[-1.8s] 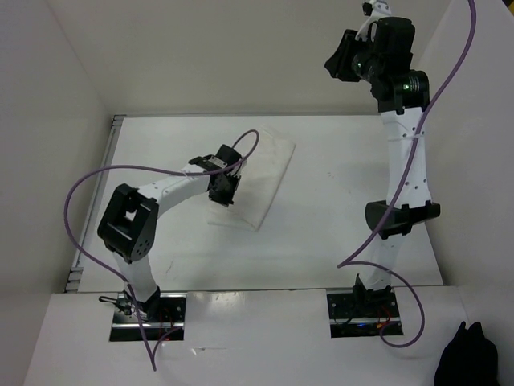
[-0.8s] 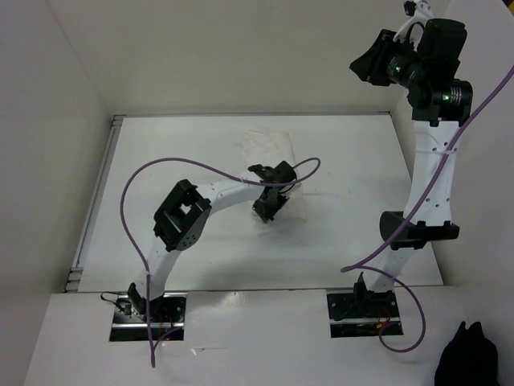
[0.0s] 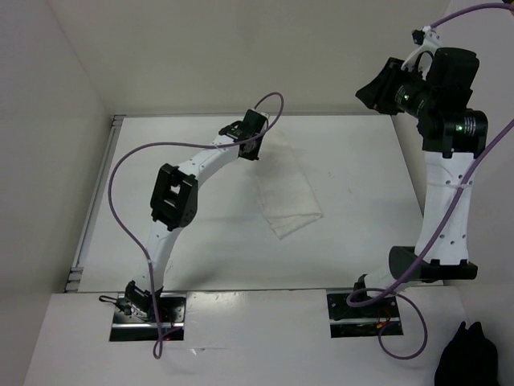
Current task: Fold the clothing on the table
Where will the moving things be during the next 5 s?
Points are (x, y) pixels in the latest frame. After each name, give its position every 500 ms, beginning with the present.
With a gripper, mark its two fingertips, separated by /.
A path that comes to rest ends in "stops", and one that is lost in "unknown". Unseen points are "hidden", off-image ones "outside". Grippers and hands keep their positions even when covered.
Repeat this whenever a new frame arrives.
white skirt: (281, 183) (281, 183) (281, 183) (274, 181) (264, 184) (256, 193) (251, 197) (251, 197) (251, 197) (251, 197) (256, 196)
robot's left gripper: (249, 155)/(250, 155) (242, 135)/(244, 135) (262, 144)/(262, 144) (248, 144)/(248, 144) (220, 158)/(220, 158) (201, 202)/(201, 202) (208, 212)/(211, 213) (203, 210)/(213, 211) (201, 210)/(211, 210) stops
robot's right gripper: (358, 92)/(365, 93) (355, 115)/(361, 116) (363, 112)/(369, 114) (365, 108)/(371, 109) (359, 107)/(364, 108) (356, 113)/(361, 114) (330, 160)/(350, 164) (318, 176)/(334, 181) (301, 185)/(317, 189) (292, 183)/(305, 186) (297, 190)/(298, 190)

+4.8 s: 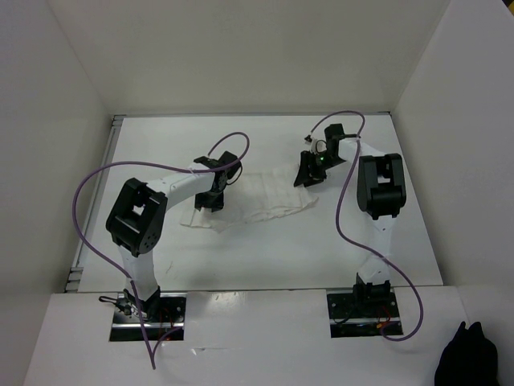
white skirt: (251, 197) (263, 194) (274, 191) (282, 189) (274, 187) (270, 186) (267, 188) (264, 192) (263, 193) stops
robot's left gripper: (200, 209)/(211, 210) (190, 189)/(203, 188) (183, 207)/(191, 207) (202, 201)/(209, 201) (226, 202)/(232, 201) (233, 201)/(239, 200) (235, 202)/(241, 201) (235, 202)/(242, 201) (228, 203)/(234, 203) (203, 189)/(209, 187) (262, 183)/(262, 183)
robot's right gripper: (294, 186)/(300, 187) (299, 190)/(299, 190) (314, 176)/(314, 176) (324, 159)/(324, 159) (295, 151)/(295, 151) (278, 152)/(278, 152) (262, 174)/(262, 174) (246, 190)/(246, 190) (245, 196)/(246, 195) (246, 189)/(253, 188) (282, 179)/(282, 179)

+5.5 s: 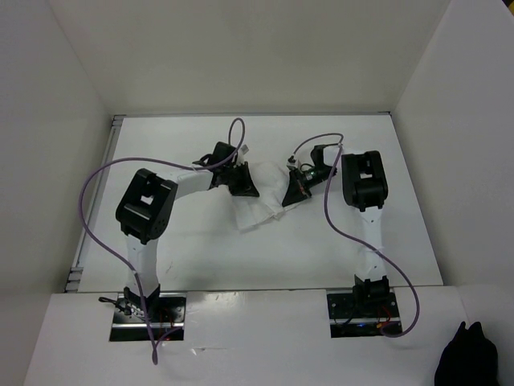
robot's left gripper: (258, 194)/(258, 194) (240, 184)/(240, 184) (245, 186)/(245, 186) (245, 187)/(245, 187) (245, 164)/(245, 164) (236, 185)/(236, 185) (237, 165)/(237, 165) (217, 164)/(228, 162) (229, 185)/(229, 185) (244, 193)/(244, 193) (245, 201)/(245, 201)
robot's right gripper: (283, 205)/(283, 205) (284, 200)/(284, 200) (265, 168)/(265, 168) (256, 182)/(256, 182) (254, 157)/(254, 157) (256, 175)/(256, 175) (264, 168)/(264, 168) (274, 205)/(275, 205) (291, 164)/(293, 162) (306, 161)/(306, 161) (293, 186)/(293, 186)

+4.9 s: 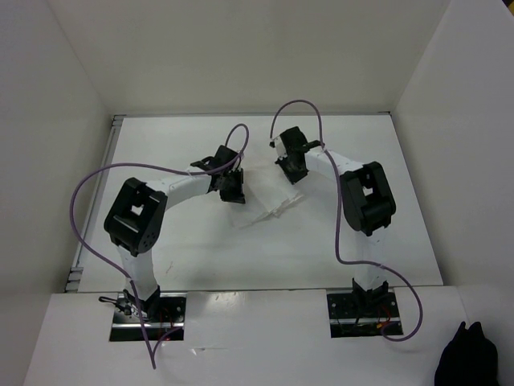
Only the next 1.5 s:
robot's left gripper: (245, 202)/(245, 202) (241, 200)/(241, 200) (225, 178)/(228, 178) (171, 163)/(198, 160)
robot's right gripper: (294, 181)/(294, 181) (289, 202)/(289, 202) (298, 181)/(314, 175) (302, 183)/(327, 175)

